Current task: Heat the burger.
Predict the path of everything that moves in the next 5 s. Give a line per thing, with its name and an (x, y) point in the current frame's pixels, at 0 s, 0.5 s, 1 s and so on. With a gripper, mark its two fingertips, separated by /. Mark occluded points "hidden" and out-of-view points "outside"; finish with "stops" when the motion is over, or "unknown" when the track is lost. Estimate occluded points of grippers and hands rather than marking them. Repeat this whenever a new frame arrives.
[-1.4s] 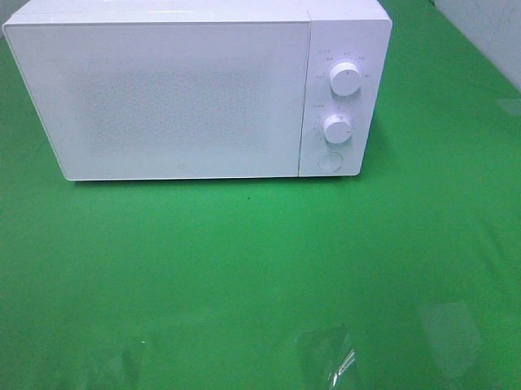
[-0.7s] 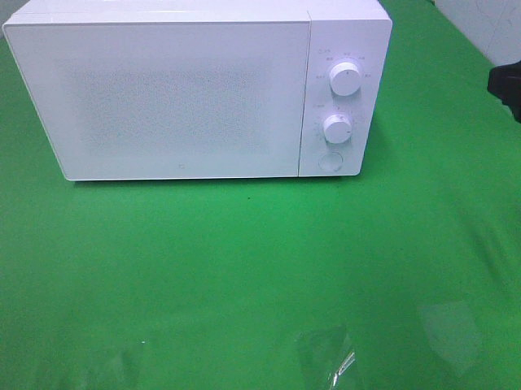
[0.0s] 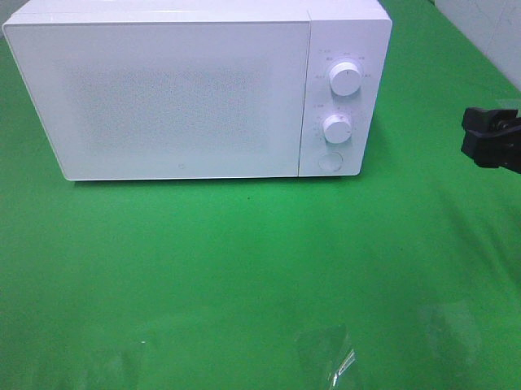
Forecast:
black robot gripper: (472, 114)/(482, 114) (423, 126)/(433, 126) (374, 139)/(383, 139) (326, 151)/(334, 151) (338, 149)/(342, 154) (342, 171)/(342, 178) (339, 183)/(339, 190) (337, 170)/(337, 176) (335, 164)/(335, 170) (333, 158)/(333, 164) (334, 157)/(334, 163)

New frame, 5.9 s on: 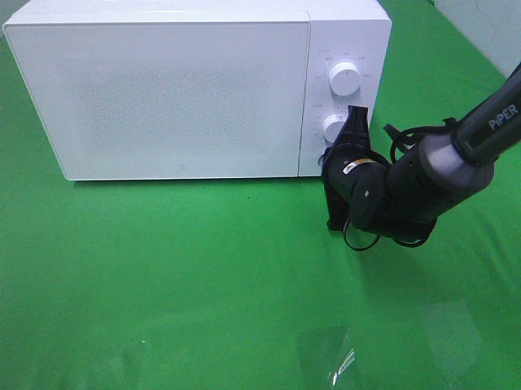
white microwave door: (168, 101) (139, 144) (94, 175) (80, 184) stops
black robot gripper: (327, 158)/(327, 164) (325, 158)/(325, 163) (324, 156)/(324, 162) (313, 150)/(313, 157) (313, 152)/(315, 158) (311, 156)/(319, 164) (309, 161)/(323, 172) (306, 166)/(326, 179) (306, 153)/(330, 178) (307, 136)/(335, 175) (301, 121)/(330, 172)

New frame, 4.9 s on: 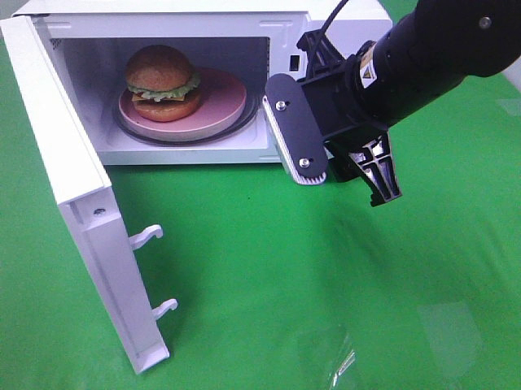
black robot gripper: (308, 122)/(338, 172) (275, 119)/(300, 173) (244, 116)/(265, 169) (218, 114)/(235, 165) (199, 114)/(214, 165) (186, 116)/(199, 167) (180, 120)/(191, 168) (176, 128)/(182, 154) (178, 132)/(181, 143) (181, 133)/(182, 142) (177, 135)/(179, 144)

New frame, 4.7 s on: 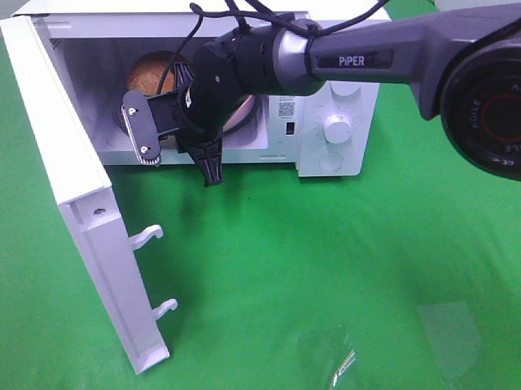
pink plate: (186, 102) (182, 105) (174, 110) (168, 119) (167, 123) (176, 124) (194, 135) (216, 154) (248, 170) (297, 184) (352, 207)
burger: (164, 89) (156, 92) (149, 97) (140, 103) (139, 105) (148, 102) (164, 111) (184, 129) (212, 144) (257, 155) (309, 172)
black robot gripper: (181, 133)/(182, 142) (174, 136)/(177, 145) (166, 141)/(168, 150) (161, 153)/(164, 162) (161, 156)/(162, 165) (172, 157)/(174, 167) (192, 170)/(194, 180) (216, 191)/(218, 202) (246, 213)/(249, 226) (290, 238)/(295, 254) (343, 261)/(350, 283)

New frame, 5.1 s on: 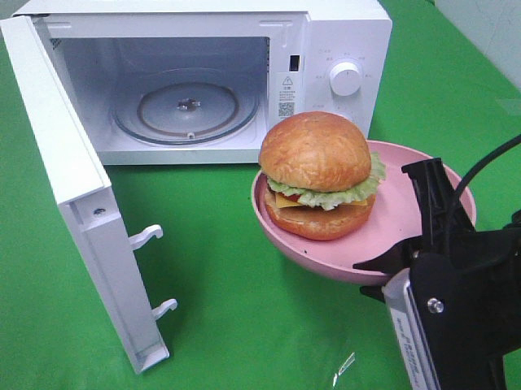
pink plate: (363, 211) (418, 206) hidden hidden hidden (519, 223) hidden hidden (519, 275) stops
burger: (319, 175) (375, 169) hidden hidden hidden hidden hidden hidden hidden hidden hidden
black robot gripper: (354, 266)/(361, 288) (396, 253)/(401, 275) outside outside outside outside outside outside (497, 223)/(519, 215) (452, 203)/(519, 188) outside

